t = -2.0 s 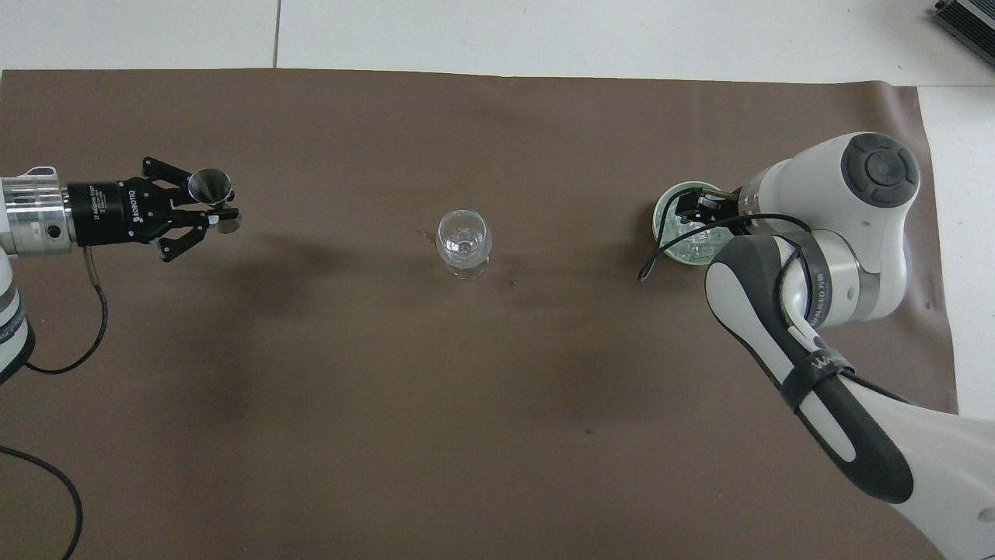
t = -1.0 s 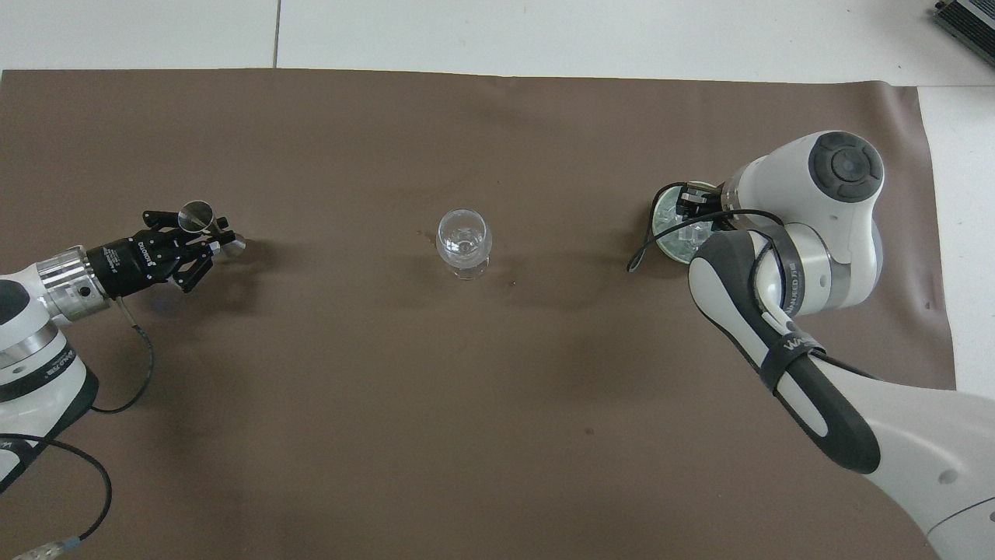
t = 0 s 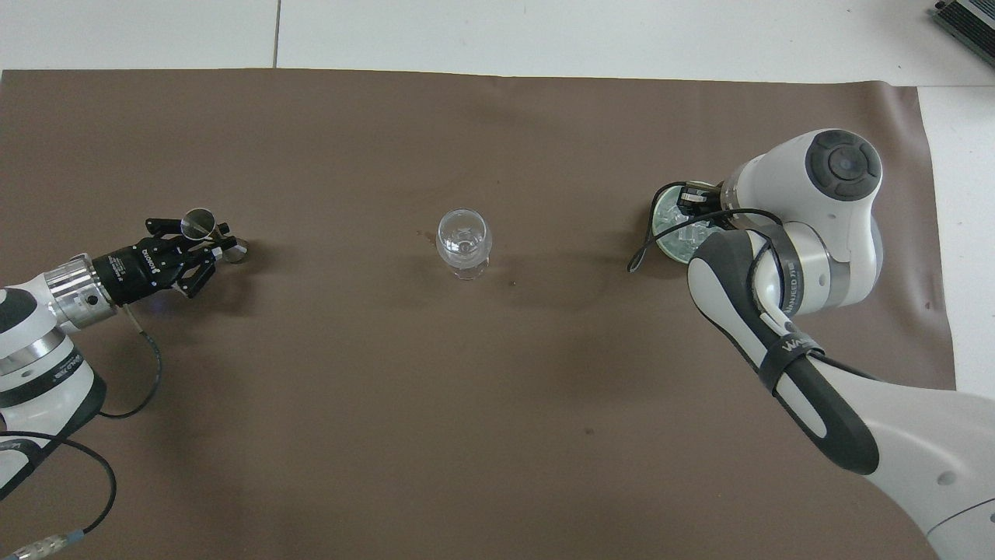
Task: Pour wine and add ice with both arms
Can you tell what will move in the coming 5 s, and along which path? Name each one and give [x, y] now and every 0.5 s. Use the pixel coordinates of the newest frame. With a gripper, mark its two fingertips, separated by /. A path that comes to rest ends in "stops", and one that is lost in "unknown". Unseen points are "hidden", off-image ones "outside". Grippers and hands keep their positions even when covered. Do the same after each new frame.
clear ice cube: hidden [666, 175] [567, 144] [537, 143] [469, 164] [460, 230] [460, 240] stops
robot's left gripper: [227, 227]/[234, 238] [213, 216]/[236, 254] [183, 223]/[209, 271] [133, 219]/[149, 276] [110, 188]/[112, 248] [91, 152]/[76, 211] [105, 137]/[64, 186] [133, 157]/[70, 190] [136, 202]/[58, 217] [166, 246]/[87, 246] [138, 251]/[52, 249]
robot's right gripper: [716, 211]/[701, 207] [664, 160]/[648, 153] [560, 143]/[544, 131] [508, 144]/[495, 129] [480, 167]/[467, 152] [473, 220]/[458, 208] [477, 230]/[463, 218] stops

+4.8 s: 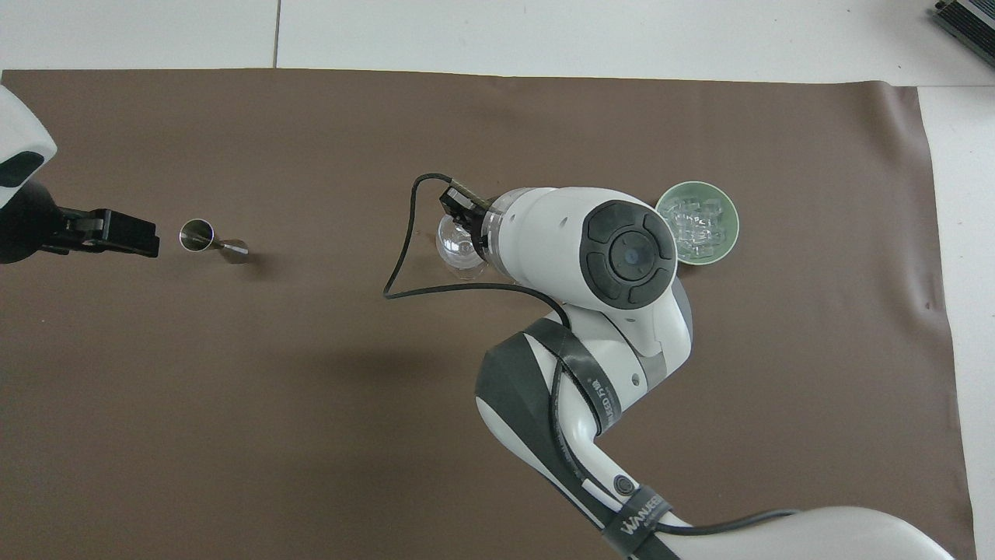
robot's left gripper: [152, 246]/[69, 244] [134, 252]/[47, 251] [116, 250]/[27, 251] [108, 250]/[17, 251] [104, 252]/[13, 252] stops
robot's right gripper: [475, 229]/[462, 218] [472, 228]/[459, 216] [472, 228]/[459, 216] [472, 228]/[459, 216] [474, 229]/[457, 214] [490, 228]/[472, 213] [668, 235]/[642, 226] [847, 259]/[814, 259] [861, 269]/[818, 271] outside/[928, 293] outside/[949, 304]

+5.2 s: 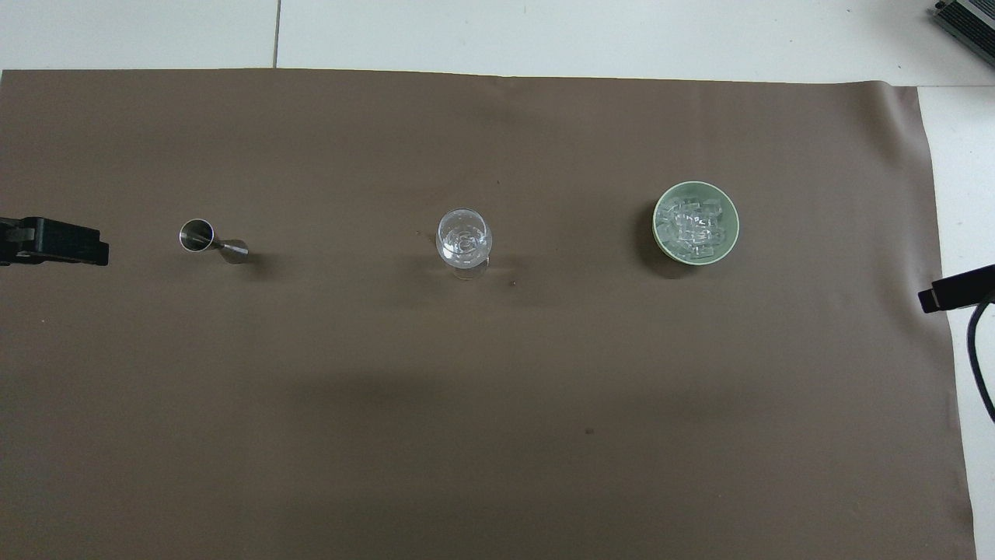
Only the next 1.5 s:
robot's right gripper: outside/[929, 302] outside/[925, 282] outside/[930, 263] outside/[941, 277]

